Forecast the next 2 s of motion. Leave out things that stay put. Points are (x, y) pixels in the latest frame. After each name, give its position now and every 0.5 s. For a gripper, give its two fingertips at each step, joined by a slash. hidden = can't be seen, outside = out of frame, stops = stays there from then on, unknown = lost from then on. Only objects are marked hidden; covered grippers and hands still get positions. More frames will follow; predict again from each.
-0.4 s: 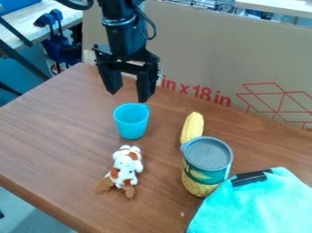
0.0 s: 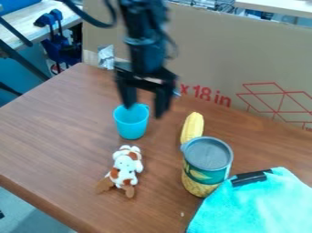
green and yellow corn can: (207, 167) (207, 167) (207, 167) (187, 179) (162, 195)
black robot gripper: (128, 108)/(158, 118) (158, 134)/(188, 147) (172, 148)/(201, 164) (146, 158)/(176, 179) (119, 167)/(150, 194)

